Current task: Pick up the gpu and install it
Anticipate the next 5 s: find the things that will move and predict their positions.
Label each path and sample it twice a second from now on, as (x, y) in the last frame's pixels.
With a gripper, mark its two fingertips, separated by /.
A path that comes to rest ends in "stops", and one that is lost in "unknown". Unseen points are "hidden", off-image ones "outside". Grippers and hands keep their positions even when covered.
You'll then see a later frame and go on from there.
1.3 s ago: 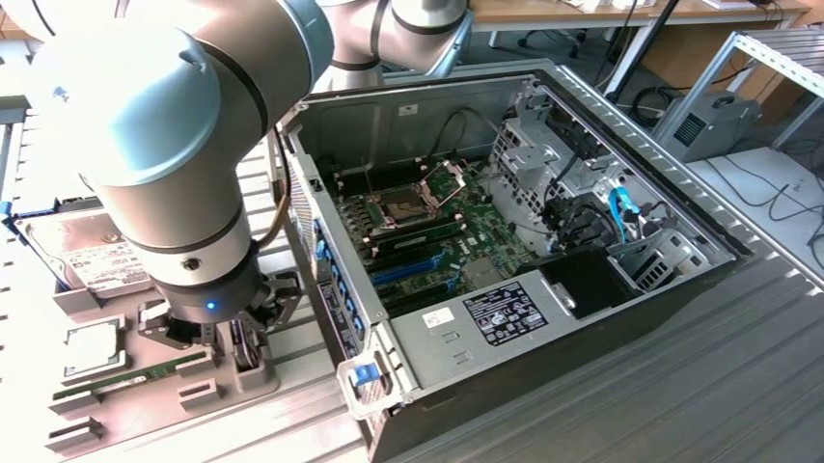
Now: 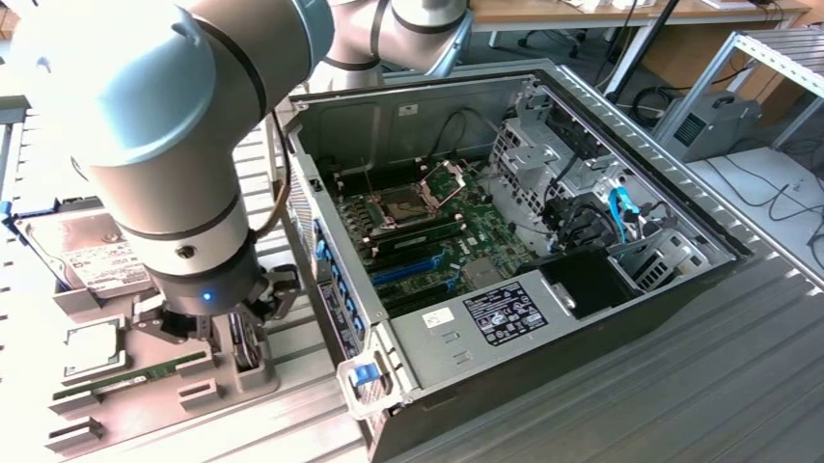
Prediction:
gripper: (261, 335)/(221, 345) (260, 332)/(220, 342) (260, 329)/(221, 339) (261, 320)/(222, 330) (258, 305)/(220, 315) (255, 295)/(218, 304) (254, 290)/(217, 298) (254, 290)/(217, 298) (251, 291)/(220, 298) (244, 293)/(227, 297) (244, 293)/(227, 297)

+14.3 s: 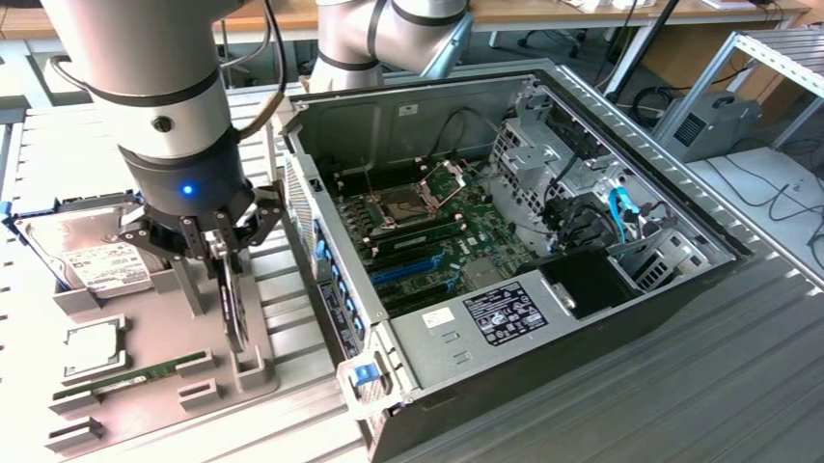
graphics card: (232, 296) (231, 294) (231, 293) (230, 291) (229, 290) (226, 281) (222, 268) (218, 255) (217, 252) stops
gripper: (238, 268)/(219, 272) (237, 267)/(219, 271) (237, 265)/(218, 269) (236, 263)/(218, 267) (236, 262)/(217, 266) (234, 255)/(215, 259) (231, 243)/(211, 247) (226, 226)/(205, 230) (224, 220)/(203, 224) stops

